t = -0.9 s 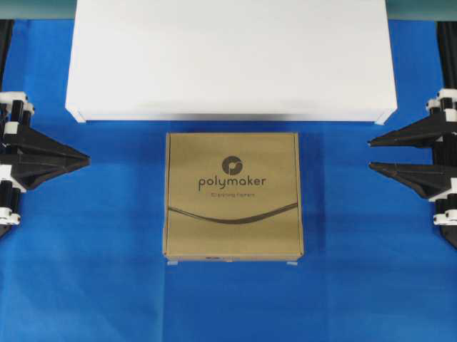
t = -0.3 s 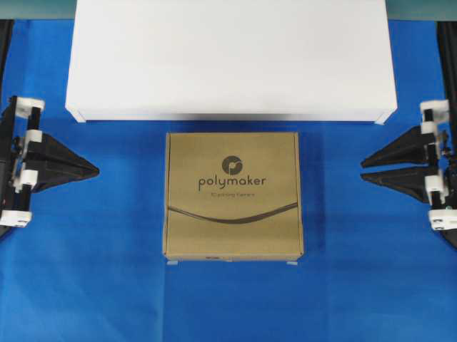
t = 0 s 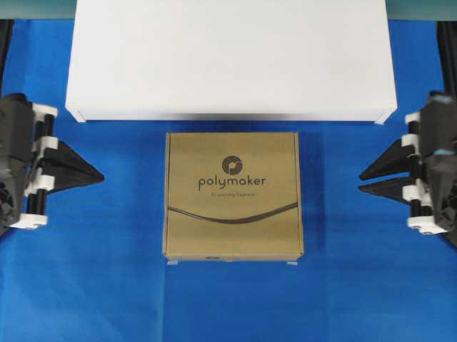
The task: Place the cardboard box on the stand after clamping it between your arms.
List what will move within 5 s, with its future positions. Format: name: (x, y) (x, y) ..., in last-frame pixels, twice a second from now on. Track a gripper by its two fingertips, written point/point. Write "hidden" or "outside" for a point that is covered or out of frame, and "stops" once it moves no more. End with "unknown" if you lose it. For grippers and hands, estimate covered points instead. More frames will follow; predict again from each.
brown cardboard box: (233, 195) (233, 195) (233, 195) (233, 195) (232, 195) (234, 193) (239, 184) (242, 171) (242, 151) (243, 120) (241, 89)
robot's left gripper: (105, 173)/(104, 178) (116, 168)/(113, 206) (136, 172)/(134, 219) (159, 172)/(159, 216) (176, 176)/(176, 219) (182, 175)/(181, 218) (182, 152)/(181, 203) (181, 139)/(181, 193) (183, 122)/(186, 173) (187, 85)/(193, 134) (182, 55)/(190, 102)
robot's right gripper: (358, 183)/(358, 179) (346, 190)/(349, 166) (336, 208)/(341, 164) (303, 209)/(307, 167) (286, 213)/(288, 170) (284, 213)/(286, 170) (298, 204)/(300, 155) (306, 197)/(308, 145) (302, 176)/(304, 125) (300, 148)/(304, 101) (291, 112)/(295, 67)

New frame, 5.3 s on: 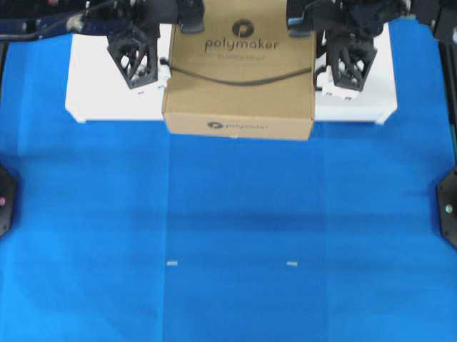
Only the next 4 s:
brown cardboard box: (241, 66) (233, 38) (233, 32) (234, 35) (233, 39) (233, 42) stops
robot's left gripper: (188, 25)/(199, 72) outside/(198, 43) outside/(199, 42) (188, 2)/(200, 45) (183, 5)/(195, 48) (166, 2)/(180, 45) (151, 7)/(159, 53) (107, 3)/(125, 54) unknown
robot's right gripper: (292, 91)/(297, 47) (283, 57)/(287, 14) (281, 53)/(284, 12) (282, 59)/(283, 20) (286, 58)/(289, 19) (294, 61)/(299, 25) (311, 50)/(319, 14) (343, 60)/(355, 19) unknown

